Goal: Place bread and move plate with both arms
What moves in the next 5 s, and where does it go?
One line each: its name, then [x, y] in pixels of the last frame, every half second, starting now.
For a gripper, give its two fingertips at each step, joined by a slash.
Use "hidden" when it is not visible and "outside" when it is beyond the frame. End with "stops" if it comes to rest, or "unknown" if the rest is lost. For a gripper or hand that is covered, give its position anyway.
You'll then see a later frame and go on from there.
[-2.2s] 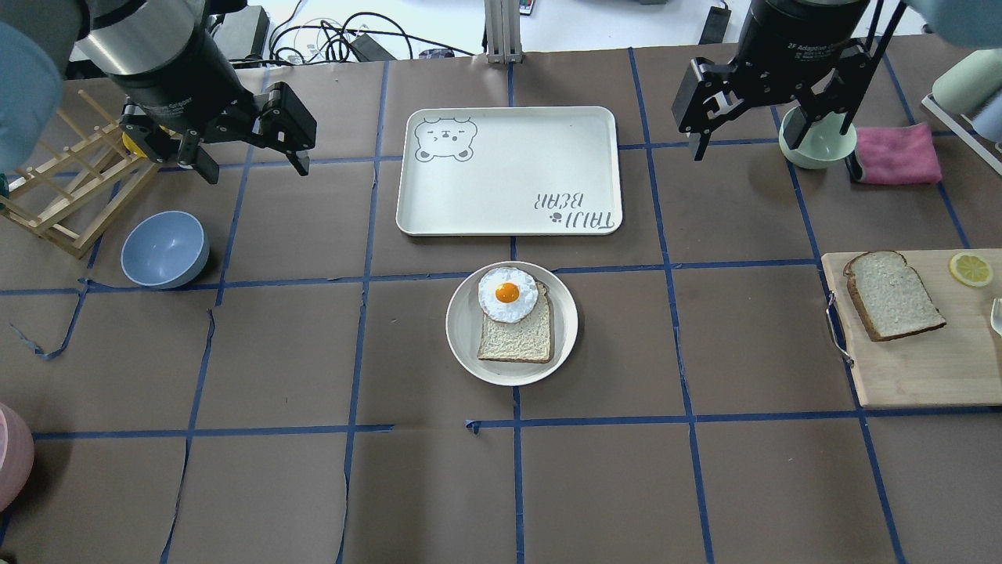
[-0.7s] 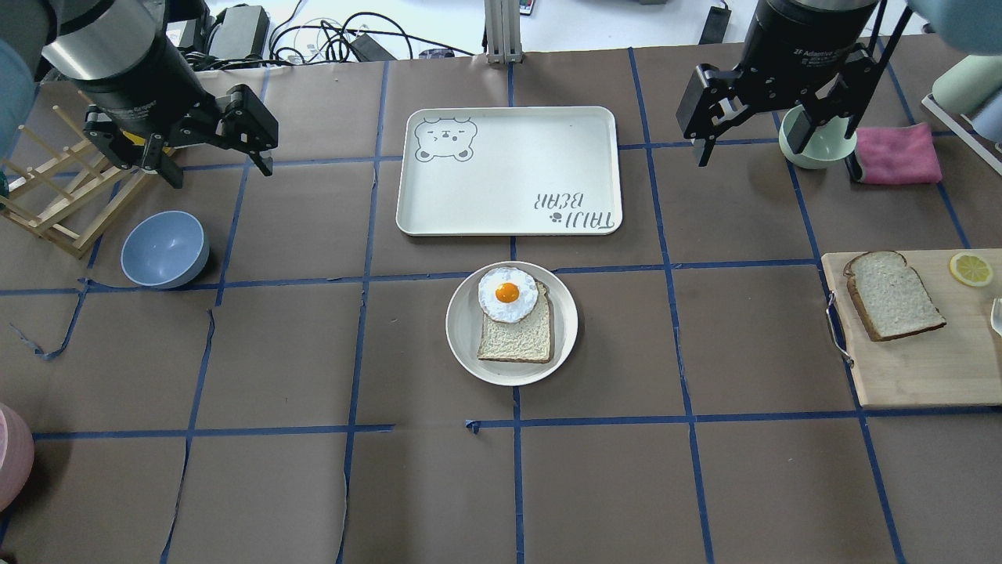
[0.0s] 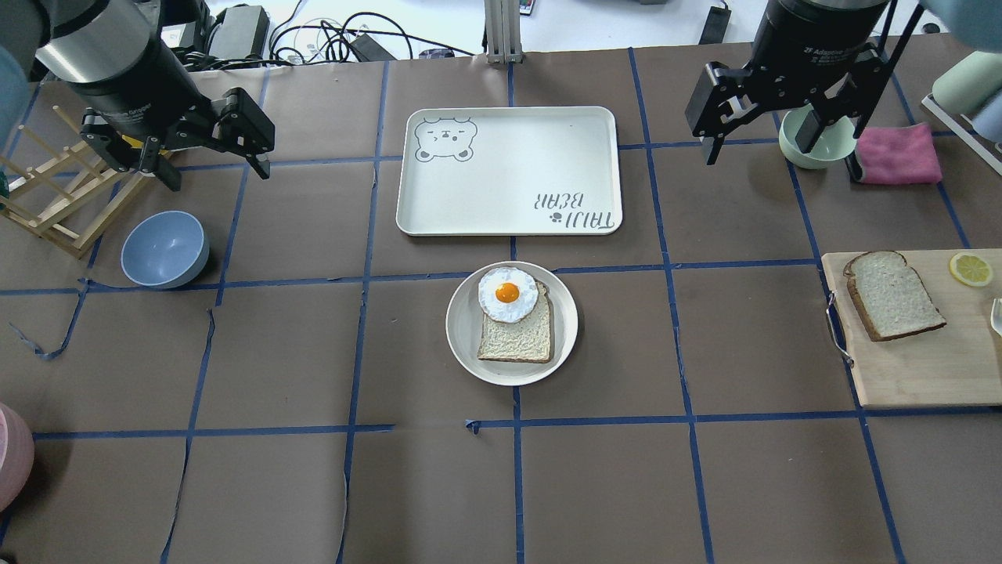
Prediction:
robot's left gripper: [187, 185]/[268, 175] [210, 189]/[289, 181] [211, 189]/[291, 182] [205, 189]/[285, 182] stops
robot's right gripper: [712, 160]/[800, 150] [713, 163]/[800, 153] [708, 143]/[796, 133] [705, 134]/[793, 128] [717, 135]/[802, 125] [745, 135]/[829, 122] [833, 182]/[902, 176] [903, 224]/[949, 217] [896, 257]/[936, 252] [885, 273]/[924, 266] [881, 284]/[919, 277]

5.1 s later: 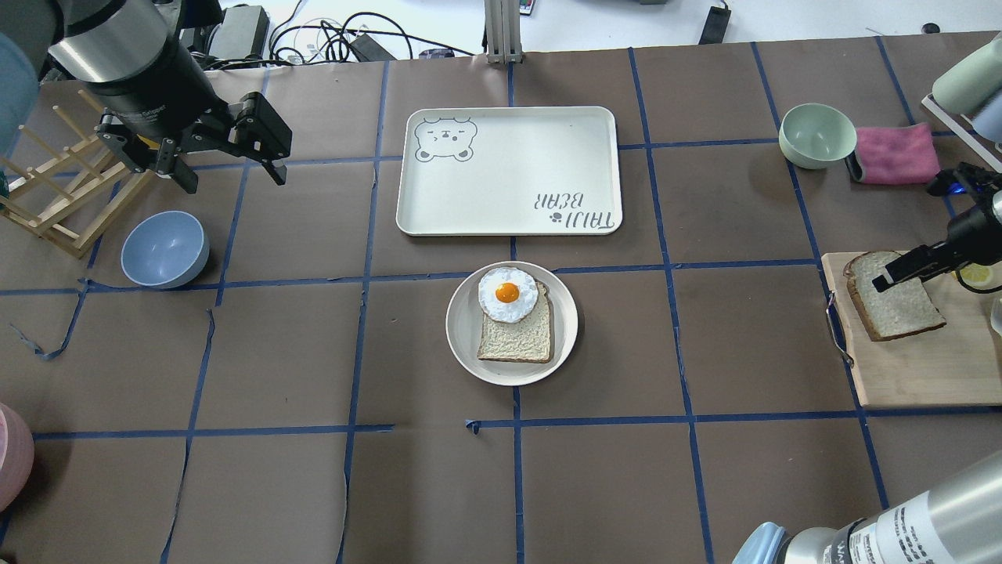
bread slice with dark crust: [894, 296] [903, 301] [913, 306] [913, 285] [811, 215] [587, 245] [509, 285] [500, 315] stops
robot's right gripper: [881, 285]/[916, 279] [895, 295]/[908, 292] [918, 305]/[922, 304] [921, 282]/[926, 281] [791, 197]/[796, 197] [571, 222]/[577, 222] [495, 278]/[499, 278] [497, 311]/[501, 310] [501, 307]/[506, 305] [499, 276]/[526, 264] [524, 213]/[570, 197]

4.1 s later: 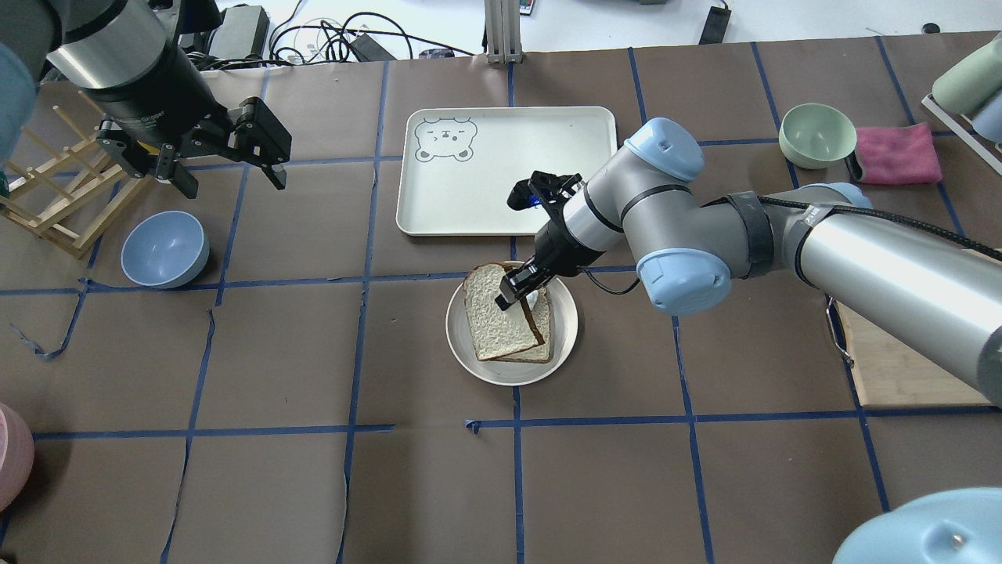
bread slice with dark crust: [501, 312] [503, 311] [504, 311] [506, 310] [506, 310] [506, 310] [506, 310] [502, 310] [491, 294] [484, 255] [478, 199]
round white plate: [512, 323] [512, 323] [512, 323] [512, 323] [512, 323] [512, 323] [512, 323] [508, 322] [498, 306] [490, 265] [485, 208]
pale bread slice: [515, 323] [515, 323] [515, 323] [515, 323] [515, 323] [515, 323] [515, 323] [512, 322] [502, 305] [495, 264] [490, 208]
fried egg: [507, 295] [507, 295] [507, 295] [507, 295] [507, 295] [507, 295] [507, 295] [504, 294] [493, 279] hidden hidden
robot's left gripper: [199, 192]/[280, 183] [201, 192]/[281, 184] [204, 195]/[283, 186] [254, 230]/[325, 212] [334, 279]/[396, 255] [384, 324]/[438, 301] [412, 343]/[460, 322] [431, 342]/[458, 331] [440, 328]/[444, 327] [425, 274]/[428, 273] [423, 197]/[425, 196]
robot's right gripper: [501, 303]/[507, 301] [499, 271]/[529, 258] [533, 201]/[581, 185] [658, 128]/[725, 106] [699, 142]/[784, 123] stops

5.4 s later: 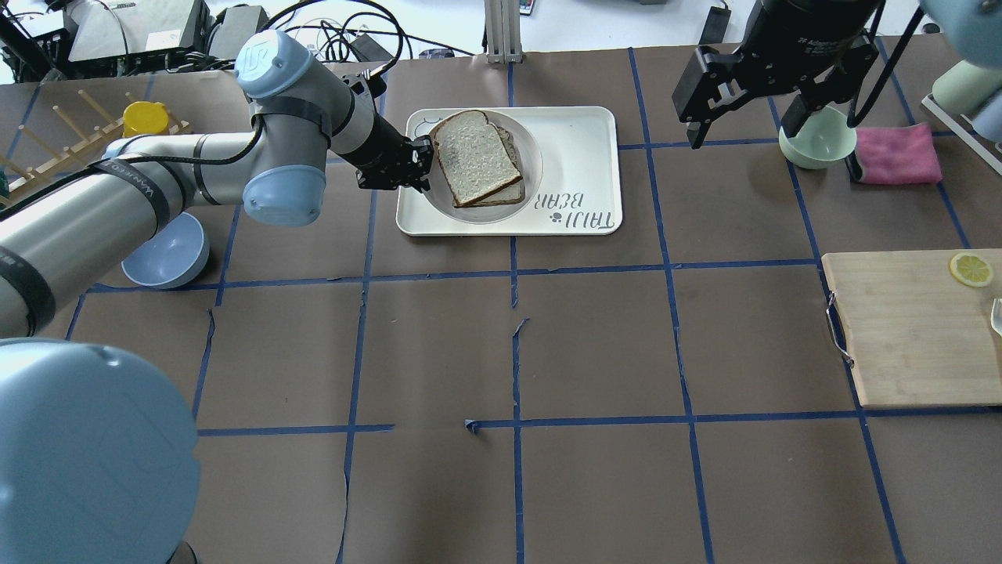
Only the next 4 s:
bread slice with dark crust: [474, 158] [488, 168] [499, 176] stops
round white plate: [481, 166] [494, 172] [505, 177] stops
pale bread slice: [487, 166] [499, 172] [508, 178] stops
robot's left gripper: [430, 173]/[432, 172] [445, 188]/[447, 187] [450, 197]/[458, 193] [422, 187]/[463, 168] [385, 181]/[439, 159] [332, 180]/[398, 159] [272, 173]/[348, 158] [250, 191]/[331, 179] [251, 189]/[332, 181]

